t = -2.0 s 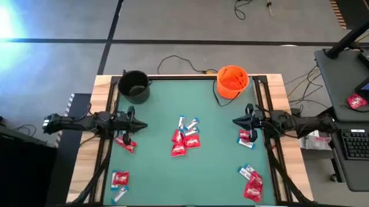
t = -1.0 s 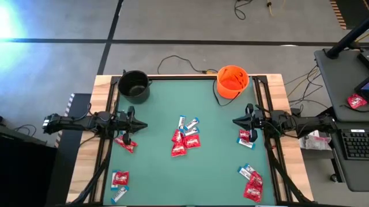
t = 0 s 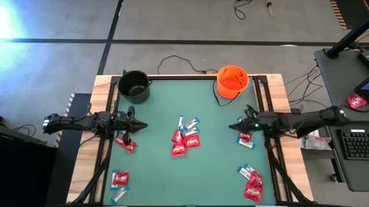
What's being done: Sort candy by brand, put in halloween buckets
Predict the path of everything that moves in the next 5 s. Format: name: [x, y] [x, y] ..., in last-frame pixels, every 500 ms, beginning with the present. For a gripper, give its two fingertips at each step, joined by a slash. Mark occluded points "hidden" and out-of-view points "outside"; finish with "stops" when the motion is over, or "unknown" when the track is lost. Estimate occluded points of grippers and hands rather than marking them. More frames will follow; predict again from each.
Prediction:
red candy packet: [244, 136] [244, 136] [245, 136] [244, 137] [243, 136] hidden hidden hidden hidden hidden [228, 86]
robot's right gripper: [229, 128]/[229, 128] [237, 131]/[237, 131] [239, 135]/[245, 134] [240, 137]/[246, 137] [240, 135]/[240, 135] [220, 121]/[220, 121] [224, 82]/[224, 82] [229, 83]/[229, 83] [229, 77]/[234, 76] [206, 88]/[211, 83] [194, 131]/[195, 123]

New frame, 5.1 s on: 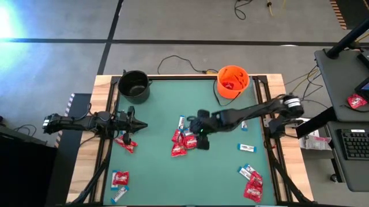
red candy packet: [192, 141] [192, 141] [192, 141] [192, 141] hidden hidden hidden hidden [230, 79] [229, 82] [228, 85]
robot's right gripper: [194, 137]/[194, 129] [191, 146]/[191, 139] [193, 146]/[193, 139] [194, 144]/[194, 141] [190, 140]/[190, 138] [188, 121]/[189, 119] [205, 80]/[207, 79] [218, 67]/[220, 68] [231, 75]/[233, 75] [235, 83]/[238, 84] [229, 77]/[237, 78]

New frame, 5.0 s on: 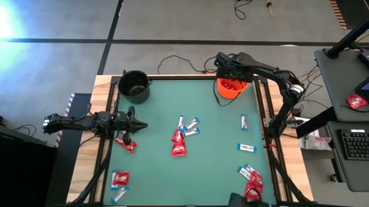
red candy packet: [179, 149] [179, 149] [179, 149] [179, 149] [179, 149] [179, 149] [176, 149] [173, 149] [171, 149] hidden hidden
robot's right gripper: [229, 77]/[237, 78] [198, 81]/[205, 77] [185, 120]/[190, 110] [181, 136]/[185, 124] [177, 146]/[179, 135] [177, 152]/[178, 142] [178, 155]/[179, 146] [177, 154]/[177, 149] [166, 148]/[167, 146] [190, 110]/[190, 110] [228, 82]/[228, 82]

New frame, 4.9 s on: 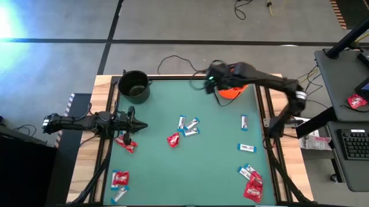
robot's right gripper: [219, 84]/[219, 84] [235, 79]/[235, 79] [230, 79]/[234, 79] [211, 94]/[215, 91] [192, 130]/[195, 124] [176, 145]/[178, 136] [172, 147]/[175, 137] [178, 144]/[179, 139] [182, 135]/[183, 134] [203, 102]/[203, 101] [229, 81]/[230, 81]

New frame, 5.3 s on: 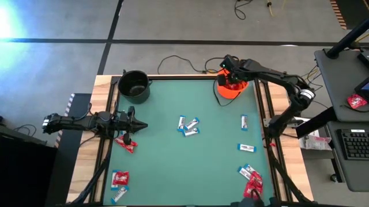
red candy packet: [255, 179] [255, 179] [255, 179] [255, 179] [255, 179] [255, 180] [255, 180] hidden hidden [231, 71] [234, 82]
robot's right gripper: [231, 79]/[232, 79] [231, 78]/[235, 77] [212, 99]/[216, 96] [219, 167]/[224, 163] [258, 182]/[265, 176] [257, 183]/[262, 177] [258, 185]/[259, 184] [244, 171]/[245, 171] [226, 115]/[227, 115] [233, 76]/[234, 76] [235, 79]/[237, 79]

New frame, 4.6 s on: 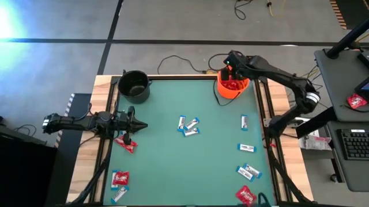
red candy packet: [231, 71] [234, 82] hidden [234, 82] stops
red candy packet: [246, 196] [246, 196] [246, 196] [246, 196] [246, 196] [246, 196] [248, 198] [239, 181] hidden hidden [235, 84]
robot's left gripper: [148, 126]/[148, 126] [148, 126]/[148, 126] [148, 126]/[148, 126] [148, 126]/[148, 126] [148, 126]/[148, 126] [148, 126]/[148, 126] [148, 126]/[148, 126] [148, 126]/[148, 126] [148, 126]/[148, 126] [148, 126]/[148, 126] [143, 116]/[143, 117]
robot's right gripper: [234, 75]/[235, 75] [234, 79]/[237, 79] [224, 89]/[230, 87] [224, 145]/[228, 141] [248, 192]/[255, 184] [245, 199]/[252, 190] [247, 202]/[250, 195] [237, 183]/[239, 180] [215, 117]/[217, 116] [232, 78]/[234, 77] [231, 77]/[233, 76]

